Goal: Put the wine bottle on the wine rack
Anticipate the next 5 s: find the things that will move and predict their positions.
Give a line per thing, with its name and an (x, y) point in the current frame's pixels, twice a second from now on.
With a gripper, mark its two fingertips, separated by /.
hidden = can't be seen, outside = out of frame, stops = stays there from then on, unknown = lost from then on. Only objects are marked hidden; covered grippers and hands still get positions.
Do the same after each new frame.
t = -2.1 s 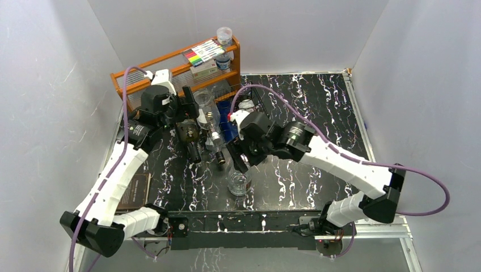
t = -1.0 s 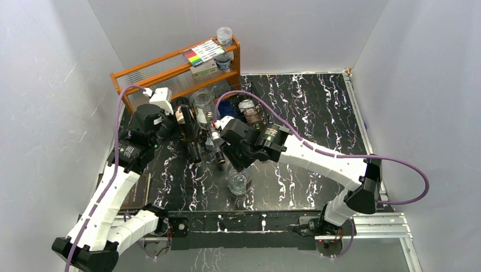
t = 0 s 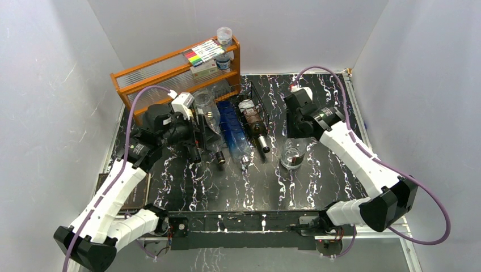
clear glass bottle with white label: (295, 149) (299, 142) (296, 139) (290, 141) (284, 145) (282, 148) (283, 148) (283, 146) stops
robot's right gripper: (293, 134)/(302, 133) (302, 121)/(311, 123) (306, 126)/(314, 130) (292, 146)/(299, 150) (285, 161)/(292, 164) (282, 172)/(289, 175) (281, 176)/(289, 178) (281, 174)/(289, 175) (280, 171)/(291, 172) (280, 167)/(290, 168) (280, 165)/(288, 166)

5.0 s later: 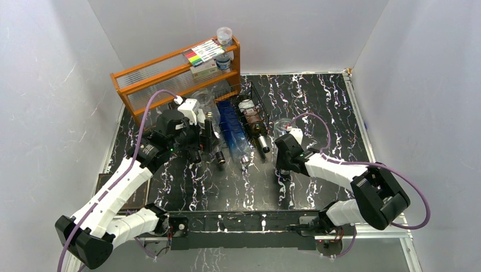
clear glass bottle with white label: (283, 144) (285, 145) (287, 146) (290, 146) (291, 135) (278, 127) (260, 116) (244, 110) (232, 109) (230, 107) (229, 107)
robot's left gripper: (199, 138)/(219, 141) (197, 139)/(218, 142) (196, 137)/(217, 141) (196, 136)/(217, 140) (195, 133)/(217, 137) (192, 132)/(214, 135) (189, 131)/(212, 134) (183, 131)/(207, 134) (180, 132)/(204, 135) (179, 132)/(203, 136) (175, 133)/(200, 136)
robot's right gripper: (280, 163)/(288, 164) (281, 163)/(289, 164) (284, 166)/(291, 167) (285, 164)/(293, 165) (285, 153)/(292, 154) (271, 144)/(278, 142) (254, 134)/(260, 133) (239, 127)/(245, 126) (231, 128)/(238, 128) (227, 124)/(235, 124) (230, 112)/(250, 112)

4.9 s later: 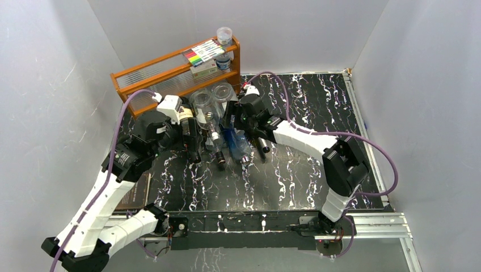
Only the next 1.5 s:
robot's left gripper: (177, 133)/(202, 137) (168, 134)/(194, 136) (116, 133)/(146, 131) (105, 136)/(136, 134)
robot's right gripper: (223, 121)/(239, 121) (249, 115)/(270, 115) (305, 118)/(329, 121) (319, 116)/(344, 119)

